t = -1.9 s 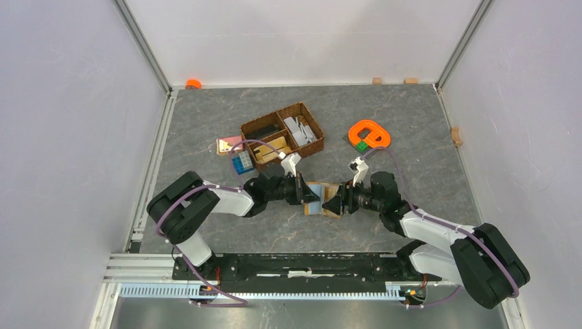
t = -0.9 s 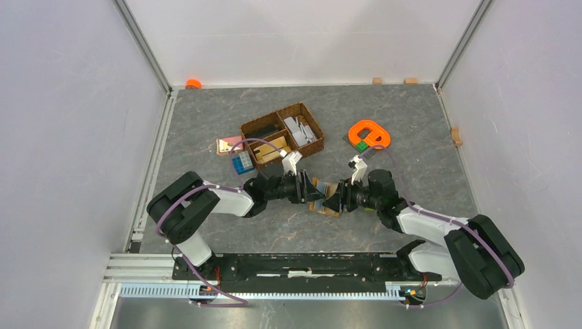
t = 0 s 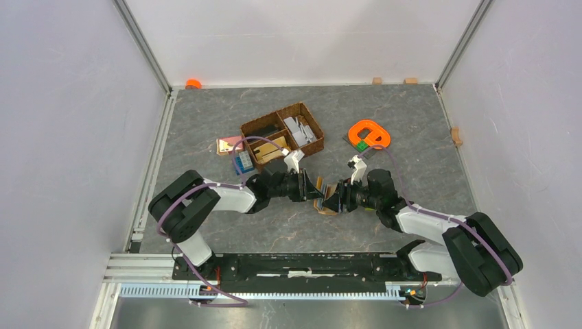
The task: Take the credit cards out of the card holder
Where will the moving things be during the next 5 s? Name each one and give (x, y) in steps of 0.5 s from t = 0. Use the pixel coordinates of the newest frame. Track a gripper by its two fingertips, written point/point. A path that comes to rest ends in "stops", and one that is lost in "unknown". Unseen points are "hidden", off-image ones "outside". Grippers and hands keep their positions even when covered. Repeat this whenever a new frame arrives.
tan card holder with blue sleeves: (327, 197) (327, 196) (328, 195) (326, 198) (326, 195) (322, 192) (319, 189) (318, 187) (325, 190) (329, 194) (331, 197)
orange card with black stripe: (321, 195) (321, 195) (321, 195) (319, 198) (318, 196) (315, 192) (312, 190) (311, 188) (318, 191) (321, 195) (323, 199)
robot's left gripper: (320, 196)/(323, 196) (320, 195)/(322, 195) (318, 194)/(319, 193) (312, 197)/(321, 195) (317, 193)/(317, 193) (314, 190)/(315, 190) (308, 184)/(309, 184) (310, 185)/(311, 185) (316, 188)/(316, 188) (320, 192)/(320, 193) (321, 196)/(322, 197)
robot's right gripper: (323, 203)/(332, 199) (325, 202)/(333, 199) (335, 194)/(341, 193) (339, 195)/(339, 195) (341, 192)/(341, 192) (350, 179)/(357, 175) (347, 182)/(355, 179) (345, 183)/(348, 179) (333, 197)/(335, 193) (331, 201)/(332, 196) (330, 201)/(331, 198)

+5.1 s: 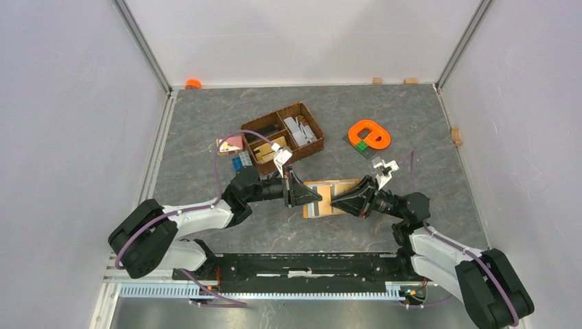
orange card with black stripe: (323, 200) (324, 202) (325, 203) (327, 201) (330, 199) (331, 198) (334, 195) (330, 196) stops

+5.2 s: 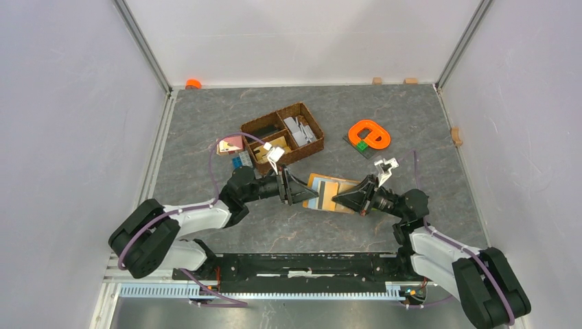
tan card holder with blue sleeves: (333, 195) (331, 198) (330, 201) (330, 201) (330, 200) (326, 197) (316, 190) (296, 179) (269, 169) (247, 166) (229, 166)
orange card with black stripe: (328, 195) (326, 199) (324, 203) (324, 203) (324, 202) (325, 199) (328, 195) (330, 181) (320, 164) (297, 157) (274, 152)
robot's left gripper: (314, 188)/(318, 193) (308, 184)/(316, 194) (304, 181)/(314, 190) (312, 189)/(316, 195) (317, 197)/(317, 197) (317, 196)/(317, 196) (312, 191)/(312, 191) (294, 179)/(294, 179) (267, 170)/(267, 170) (238, 168)/(238, 168) (228, 169)/(228, 169)
robot's right gripper: (333, 196)/(333, 196) (330, 200)/(330, 200) (328, 202)/(328, 202) (328, 203)/(328, 203) (328, 202)/(328, 202) (329, 201)/(329, 201) (334, 195)/(334, 195) (337, 189)/(337, 189) (326, 162)/(326, 162) (307, 158)/(307, 158) (286, 153)/(286, 153)

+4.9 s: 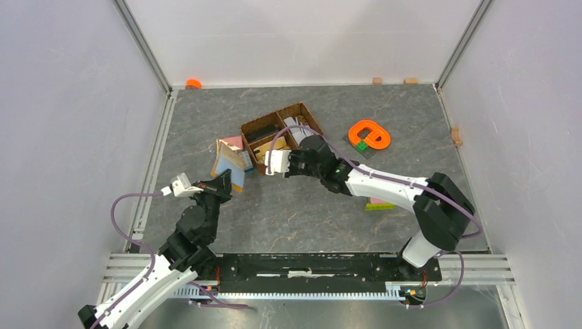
tan card holder with blue sleeves: (229, 166) (229, 167) (230, 167) (241, 167) (270, 173) (291, 181) (303, 183) (310, 188) (317, 191) (325, 181) (336, 174)
robot's left gripper: (227, 169)/(227, 169) (228, 169)/(228, 169) (229, 170)/(229, 170) (240, 169)/(240, 169) (268, 174)/(268, 174) (287, 182)/(287, 182) (298, 184)/(298, 184) (303, 192)/(303, 192) (302, 188)/(302, 190) (282, 173)/(298, 178) (301, 172)/(319, 187)
robot's right gripper: (287, 155)/(287, 155) (283, 146)/(283, 146) (282, 148)/(281, 138) (291, 143)/(305, 123) (311, 170)/(333, 153) (323, 188)/(341, 175) (330, 194)/(340, 181) (334, 196)/(336, 186) (334, 193)/(334, 192) (341, 185)/(341, 185) (351, 180)/(351, 180)

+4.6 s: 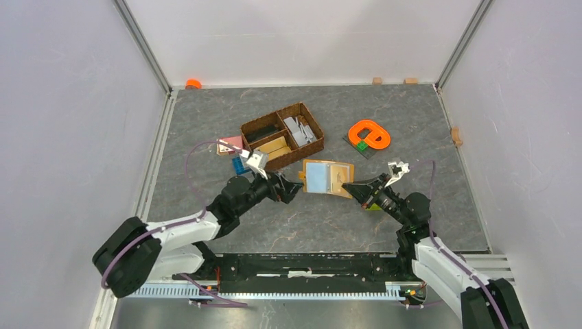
tan card holder with blue sleeves: (327, 178) (338, 174) (342, 177) (344, 178) (347, 176) (349, 174) stops
robot's left gripper: (285, 175)/(302, 182) (312, 171)/(329, 188) (324, 181)/(336, 201) (329, 182)/(341, 202) (336, 178)/(347, 198) (342, 182)/(354, 203) (348, 187)/(362, 209) (347, 182)/(360, 203) (350, 184)/(362, 205) (350, 187)/(365, 207) (355, 185)/(372, 203)
robot's right gripper: (344, 183)/(344, 183) (353, 179)/(353, 179) (354, 184)/(354, 184) (355, 182)/(355, 182) (355, 180)/(355, 180) (355, 180)/(355, 180) (360, 179)/(360, 179) (363, 182)/(363, 182) (363, 182)/(363, 182) (363, 181)/(363, 181) (370, 180)/(370, 180)

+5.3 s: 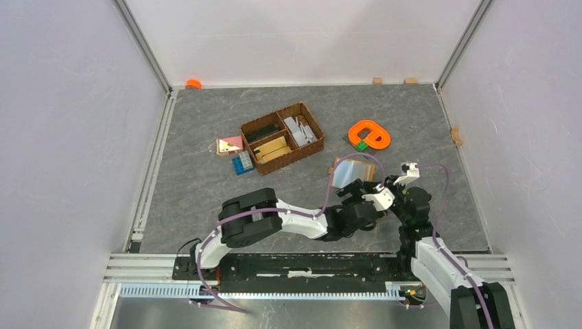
tan card holder with blue sleeves: (353, 175) (352, 175) (354, 175) (355, 175) (354, 175) (354, 175) (352, 176) (349, 178) (342, 181) stops
robot's left gripper: (352, 185)/(368, 204) (340, 174)/(356, 193) (344, 175)/(359, 194) (344, 175)/(359, 194) (342, 175)/(358, 193) (337, 171)/(355, 189) (326, 161)/(345, 179) (333, 183)/(348, 194) (333, 181)/(351, 194) (326, 177)/(338, 184) (301, 167)/(312, 170)
robot's right gripper: (364, 182)/(364, 182) (364, 182)/(364, 182) (365, 181)/(365, 181) (365, 181)/(365, 181) (364, 181)/(364, 181) (364, 181)/(364, 181) (363, 181)/(363, 181) (359, 183)/(359, 183) (350, 185)/(350, 185) (351, 184)/(351, 184) (355, 184)/(355, 184)

